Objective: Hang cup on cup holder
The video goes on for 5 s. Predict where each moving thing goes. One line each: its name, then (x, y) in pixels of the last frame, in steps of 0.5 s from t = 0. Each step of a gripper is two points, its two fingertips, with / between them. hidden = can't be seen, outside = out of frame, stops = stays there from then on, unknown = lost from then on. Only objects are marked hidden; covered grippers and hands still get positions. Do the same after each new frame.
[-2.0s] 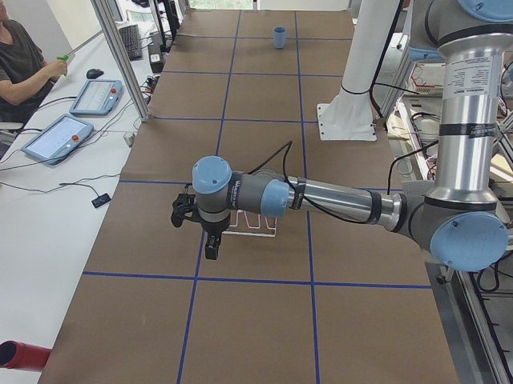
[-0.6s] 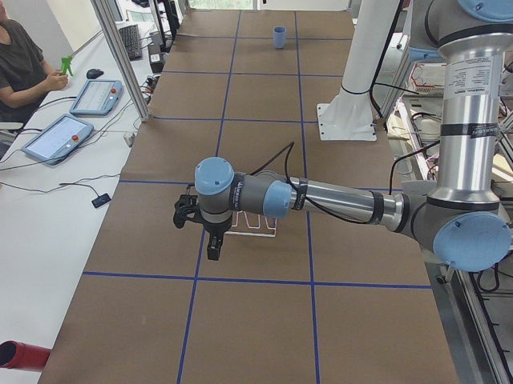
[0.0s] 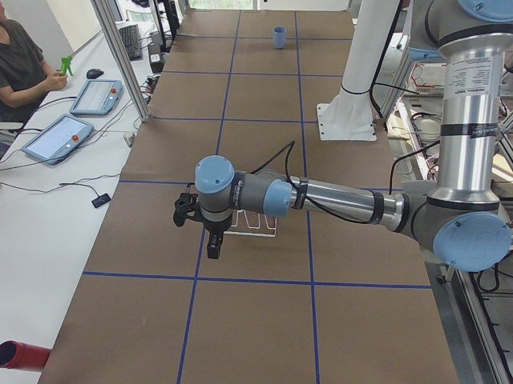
light blue cup: (279, 38) (279, 38) (279, 38) (279, 38) (279, 38) (279, 38) (279, 38) (279, 38) (277, 34) (276, 31) (269, 30)
robot's right gripper: (266, 1)/outside (266, 2)/outside (272, 11)/(269, 6) (274, 20)/(270, 14) (277, 23)/(272, 18) (278, 25)/(273, 20) (279, 27)/(274, 22) (279, 29)/(274, 24) (280, 32)/(277, 28) (277, 28)/(277, 28) (267, 19)/(267, 18)

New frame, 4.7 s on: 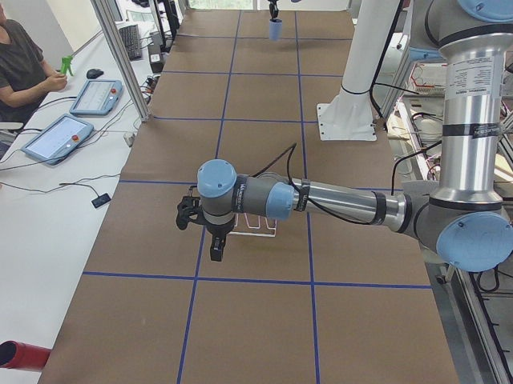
light blue cup: (275, 30) (263, 31) (251, 32) (240, 33) (247, 38) (251, 38) (250, 34) (255, 32) (261, 31) (266, 29) (270, 26)
robot's left gripper: (219, 256)/(224, 229) (214, 247)/(221, 221) (208, 216)/(212, 191) (211, 170)/(210, 145) (221, 132)/(219, 109) (234, 106)/(231, 83) (241, 98)/(237, 75) (248, 88)/(241, 66) (258, 68)/(247, 48) (268, 57)/(256, 39) (275, 53)/(263, 36)
robot's right gripper: (274, 23)/(274, 23) (257, 16)/(257, 16) (242, 16)/(242, 16) (242, 28)/(242, 28) (247, 33)/(247, 34) (259, 34)/(259, 34) (255, 31)/(255, 31) (259, 36)/(259, 37) (266, 32)/(267, 33) (269, 29)/(270, 30) (275, 29)/(276, 30)

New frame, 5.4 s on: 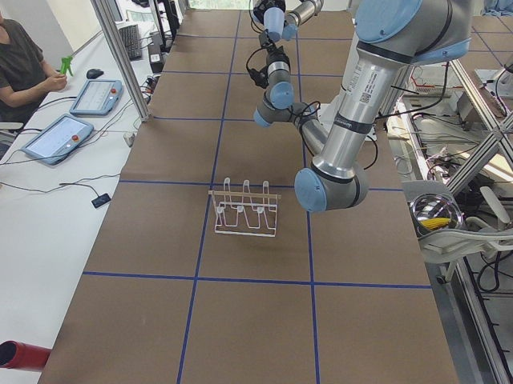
light blue cup: (274, 24) (276, 25) (278, 25) (278, 25) (278, 26) (279, 26) (279, 27) (278, 28) (261, 32) (242, 58) (224, 85)
robot's left gripper: (279, 47)/(266, 31) (281, 44)/(267, 29) (282, 44)/(268, 29) (283, 43)/(269, 27) (284, 42)/(271, 27) (284, 39)/(273, 28) (286, 39)/(275, 28) (284, 42)/(274, 30) (268, 46)/(258, 33) (245, 70)/(238, 55) (226, 94)/(221, 77)
robot's right gripper: (278, 27)/(279, 28) (281, 28)/(282, 28) (282, 28)/(283, 29) (282, 29)/(283, 30) (282, 30)/(283, 31) (281, 30)/(283, 32) (274, 21)/(285, 37) (266, 18)/(276, 36) (246, 21)/(254, 37) (229, 19)/(233, 29) (224, 12)/(226, 17)

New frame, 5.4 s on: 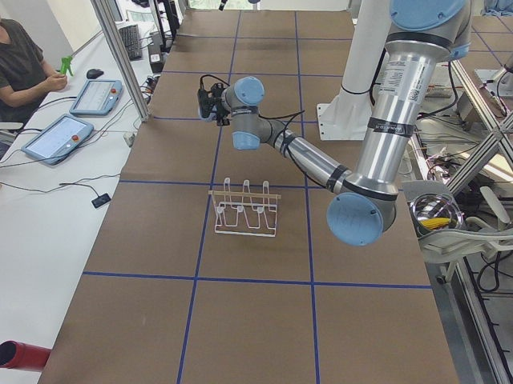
light blue cup: (208, 109) (215, 129) (221, 150) (224, 162) (224, 168) (224, 173) (225, 177) (225, 183) (227, 185) stops
robot's left gripper: (213, 119)/(210, 102) (207, 145)/(208, 129) (222, 157)/(224, 143) (222, 165)/(226, 151) (222, 170)/(225, 157) (222, 175)/(225, 162) (222, 179)/(225, 165) (221, 185)/(223, 171) (223, 186)/(226, 172) stops
robot's right gripper: (220, 9)/(220, 9) (221, 10)/(219, 4) (225, 9)/(222, 3) (230, 8)/(229, 2) stops

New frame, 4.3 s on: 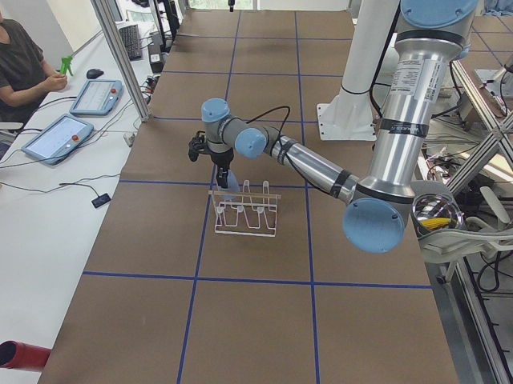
robot's left gripper: (225, 187)/(227, 173) (226, 187)/(228, 173) (225, 185)/(228, 171) (225, 187)/(228, 169) (225, 180)/(229, 162) (212, 185)/(219, 166) (199, 226)/(210, 204) (218, 256)/(225, 231) (222, 251)/(228, 224) (223, 247)/(229, 220) (227, 258)/(232, 232)
robot's right gripper: (232, 10)/(230, 5) (232, 11)/(230, 5) (232, 11)/(230, 5) (232, 11)/(230, 5) (232, 11)/(230, 5) (232, 9)/(230, 3) (236, 7)/(234, 1) (243, 7)/(242, 1) (245, 9)/(243, 2) (247, 9)/(245, 3) (249, 9)/(248, 3)

